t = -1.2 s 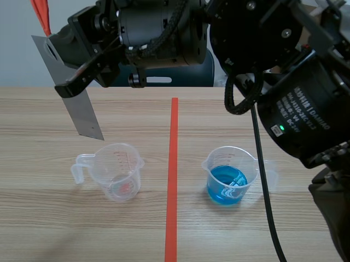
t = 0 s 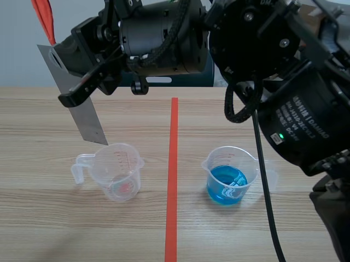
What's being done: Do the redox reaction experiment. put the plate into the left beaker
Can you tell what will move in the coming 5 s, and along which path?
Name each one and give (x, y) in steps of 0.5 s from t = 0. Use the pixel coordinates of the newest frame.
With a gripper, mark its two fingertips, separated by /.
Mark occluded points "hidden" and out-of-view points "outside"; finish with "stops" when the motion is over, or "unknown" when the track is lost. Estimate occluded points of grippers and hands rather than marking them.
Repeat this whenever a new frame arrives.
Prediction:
metal plate with red tab: (73, 95) (83, 106) (96, 119) (107, 129) (110, 145) (111, 150) (113, 154) (114, 156) stops
robot's right gripper: (60, 56)/(61, 55) (73, 72)/(74, 71) (88, 85)/(89, 84) (100, 97)/(101, 97) (102, 121)/(103, 120) (106, 124)/(107, 124) (106, 130)/(107, 129) stops

